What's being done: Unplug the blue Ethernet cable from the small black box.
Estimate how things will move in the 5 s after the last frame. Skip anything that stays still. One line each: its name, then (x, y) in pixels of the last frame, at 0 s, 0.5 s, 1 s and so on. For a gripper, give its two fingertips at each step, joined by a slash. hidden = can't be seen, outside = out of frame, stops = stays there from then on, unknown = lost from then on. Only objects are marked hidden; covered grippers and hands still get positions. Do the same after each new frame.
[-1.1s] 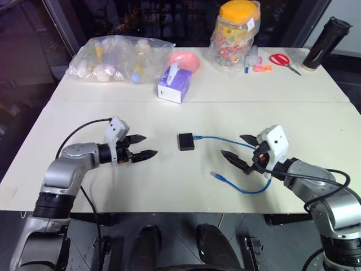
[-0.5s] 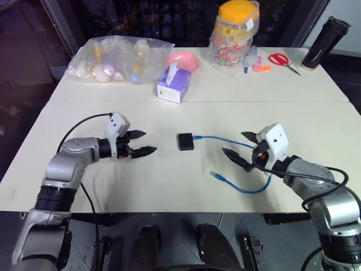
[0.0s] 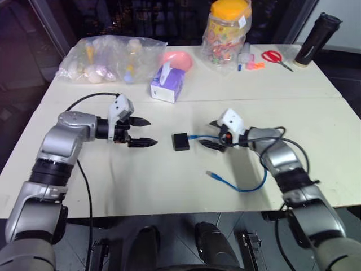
small black box: (180, 142) (178, 138) (191, 116) (193, 93) (195, 97) (192, 95) (193, 96) (195, 100) (196, 104) (197, 100) (198, 97)
blue Ethernet cable: (236, 163) (234, 160) (240, 151) (241, 139) (242, 139) (242, 136) (247, 136) (251, 139) (256, 142) (253, 138) (251, 136)
left gripper: (151, 124)/(158, 142) (148, 129)/(157, 146) (160, 114)/(169, 126) (186, 94)/(193, 101) (196, 95)/(198, 100) (193, 93)/(196, 96) (195, 94)/(197, 95) (196, 98)/(199, 99) (198, 102)/(201, 103) (199, 98)/(201, 98) (200, 96)/(203, 96)
right gripper: (209, 123)/(198, 141) (189, 126)/(186, 137) (201, 111)/(200, 114) (206, 87)/(204, 92) (208, 90)/(206, 97) (219, 101)/(205, 114) (216, 108)/(203, 114) (215, 103)/(206, 106) (214, 99)/(210, 98) (217, 92)/(215, 89) (218, 88)/(217, 85)

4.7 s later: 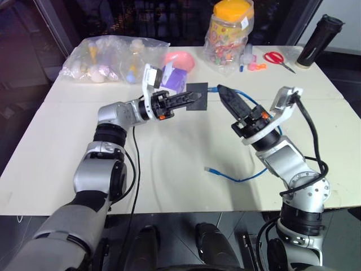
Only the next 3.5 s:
small black box: (197, 97) (199, 98) (200, 99) (202, 100) (189, 91) (184, 90) (200, 104) (197, 115)
blue Ethernet cable: (250, 135) (252, 137) (253, 138) (254, 139) (264, 145) (270, 155) (264, 168) (262, 170)
left gripper: (199, 95)/(201, 95) (201, 97)/(203, 96) (203, 98)/(205, 98) (204, 99)/(206, 99) (191, 91)/(194, 90) (185, 89)/(189, 90) (197, 101)/(203, 106) (197, 110)/(208, 119)
right gripper: (219, 88)/(218, 85) (218, 88)/(216, 86) (216, 89)/(214, 87) (215, 89)/(213, 87) (241, 90)/(239, 87) (258, 100)/(256, 99) (254, 126)/(240, 131) (256, 132)/(234, 135)

